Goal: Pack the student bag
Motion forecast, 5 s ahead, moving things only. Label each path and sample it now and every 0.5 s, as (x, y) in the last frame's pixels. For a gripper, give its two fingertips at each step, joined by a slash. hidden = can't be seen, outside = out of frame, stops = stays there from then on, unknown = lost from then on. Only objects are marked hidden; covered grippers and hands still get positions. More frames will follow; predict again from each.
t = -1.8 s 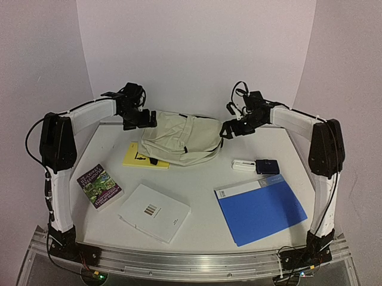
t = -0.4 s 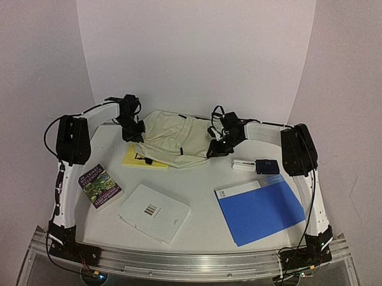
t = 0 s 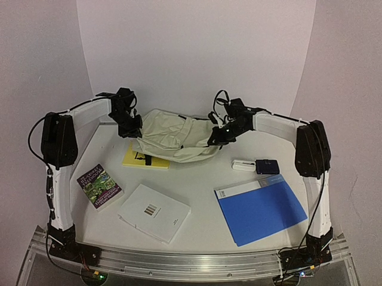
cream canvas backpack: (177, 137) (171, 153) (168, 161) (166, 161) (165, 160) (164, 159) (166, 160) (169, 161) stops
robot's left gripper: (141, 136)/(141, 136) (135, 137)/(135, 137) (125, 164)/(126, 164) (126, 157)/(126, 157) (128, 154)/(128, 154) (127, 152)/(127, 152) (121, 150)/(122, 149) (122, 150)/(123, 150) (122, 151)/(123, 150) (120, 144)/(121, 144) (118, 141)/(119, 141)
robot's right gripper: (205, 146)/(205, 146) (210, 155)/(210, 155) (203, 171)/(210, 166) (178, 173)/(185, 167) (172, 189)/(178, 183) (177, 189)/(177, 189) (165, 183)/(165, 183) (167, 193)/(169, 183) (158, 172)/(168, 150) (159, 182)/(171, 182) (159, 187)/(170, 190)

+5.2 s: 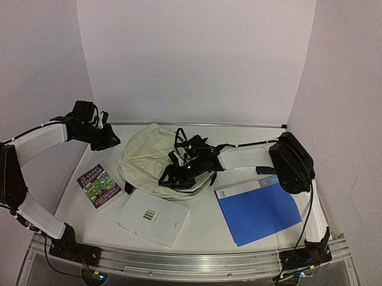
cream canvas backpack: (166, 163) (166, 163) (165, 163) (165, 163) (165, 163) (165, 163) (167, 161) (167, 157) (162, 151) stops
robot's left gripper: (118, 142)/(119, 141) (117, 142)/(119, 141) (117, 142)/(119, 141) (116, 143)/(119, 142) (115, 145)/(119, 143) (115, 148)/(120, 146) (114, 160)/(126, 154) (122, 162)/(122, 162) (121, 150)/(121, 150) (133, 137)/(147, 137) (154, 155)/(164, 165)
robot's right gripper: (158, 188)/(169, 191) (154, 182)/(161, 187) (156, 182)/(161, 185) (155, 187)/(160, 188) (155, 188)/(159, 188) (156, 184)/(156, 184) (152, 171)/(152, 171) (160, 169)/(160, 169) (190, 165)/(190, 165) (183, 157)/(183, 157) (179, 154)/(179, 154)

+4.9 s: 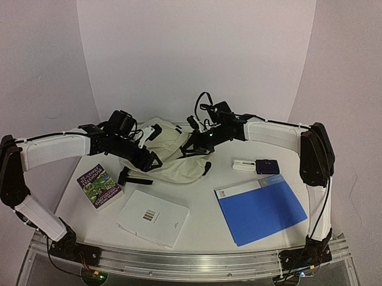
cream canvas backpack: (164, 151) (164, 151) (164, 151) (164, 149) (162, 154) (159, 158) (158, 159) (157, 159) (153, 162) (151, 162) (148, 162)
robot's left gripper: (150, 156)/(161, 165) (166, 158)/(170, 163) (162, 160)/(162, 160) (153, 141)/(153, 141) (141, 145)/(150, 155) (156, 154)/(165, 167) (157, 164)/(157, 164) (151, 156)/(153, 158) (169, 152)/(177, 166) (174, 167)/(174, 167) (164, 162)/(164, 163)
robot's right gripper: (180, 155)/(180, 155) (175, 151)/(175, 151) (204, 152)/(204, 152) (202, 140)/(202, 140) (190, 159)/(190, 159) (181, 165)/(181, 165) (184, 159)/(184, 159) (202, 154)/(202, 154) (188, 156)/(188, 156) (187, 154)/(187, 154) (190, 153)/(190, 153)

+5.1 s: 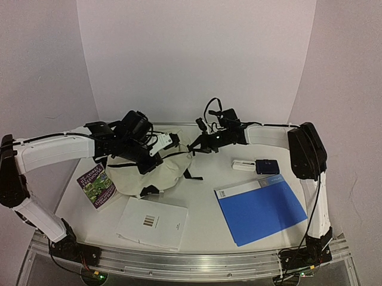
cream canvas backpack: (147, 161) (147, 155) (153, 151) (178, 152) (173, 156) (171, 157) (171, 157) (174, 157) (203, 149) (187, 152) (178, 153)
yellow book: hidden hidden (147, 155) hidden hidden (147, 155) hidden (147, 155) (147, 156) (129, 157) (120, 157)
robot's left gripper: (161, 162)/(161, 162) (155, 156)/(155, 157) (162, 124)/(162, 125) (181, 147)/(182, 152) (143, 125)/(161, 140) (121, 140)/(141, 145) (129, 163)/(145, 166) (146, 160)/(146, 160) (176, 153)/(176, 153) (160, 160)/(160, 160) (144, 158)/(150, 160)
robot's right gripper: (189, 151)/(189, 151) (186, 142)/(186, 142) (192, 114)/(192, 114) (215, 130)/(217, 132) (212, 135)/(225, 142) (195, 156)/(209, 161) (196, 160)/(209, 162) (207, 155)/(207, 155) (232, 136)/(232, 136) (214, 152)/(215, 152) (202, 150)/(212, 150)

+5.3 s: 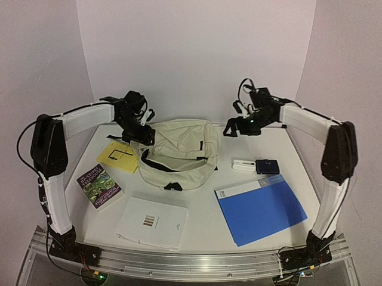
blue clip file folder: (260, 209) (260, 209) (260, 209) (260, 209) (260, 209) (258, 210) (257, 210) (257, 209) (257, 200) (254, 174) (251, 149)
robot's left gripper: (140, 140)/(154, 144) (161, 143)/(180, 149) (187, 179)/(207, 186) (207, 195)/(225, 199) (208, 205)/(224, 208) (212, 203)/(228, 204) (213, 201)/(228, 202) (213, 201)/(228, 201) (212, 200)/(226, 200) (208, 198)/(224, 199) (197, 160)/(216, 163)
robot's right gripper: (220, 136)/(235, 136) (262, 163)/(274, 160) (281, 183)/(292, 179) (283, 187)/(292, 184) (279, 183)/(288, 181) (277, 176)/(280, 177) (277, 173)/(282, 175) (274, 178)/(277, 180) (278, 165)/(279, 165) (278, 143)/(278, 143) (285, 108)/(285, 108)

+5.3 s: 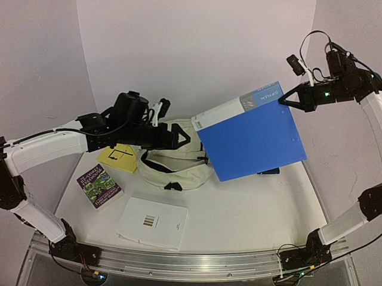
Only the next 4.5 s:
blue clip file folder: (249, 133) (239, 143) (228, 152) (218, 158) (198, 137) (178, 116) (188, 115) (201, 122) (207, 141) (204, 139)
robot's left gripper: (172, 142)/(191, 141) (159, 128)/(179, 127) (173, 124)/(189, 136) (194, 151)/(195, 153) (174, 131)/(176, 132) (160, 103)/(162, 101) (175, 111)/(176, 108) (189, 115)/(190, 113) (158, 142)/(172, 119) (137, 141)/(146, 119)
robot's right gripper: (278, 99)/(278, 99) (262, 92)/(262, 92) (251, 111)/(251, 111) (246, 121)/(246, 121) (242, 117)/(248, 107) (228, 136)/(237, 125) (209, 153)/(217, 129) (210, 145)/(214, 130) (226, 145)/(226, 145) (231, 141)/(231, 141)

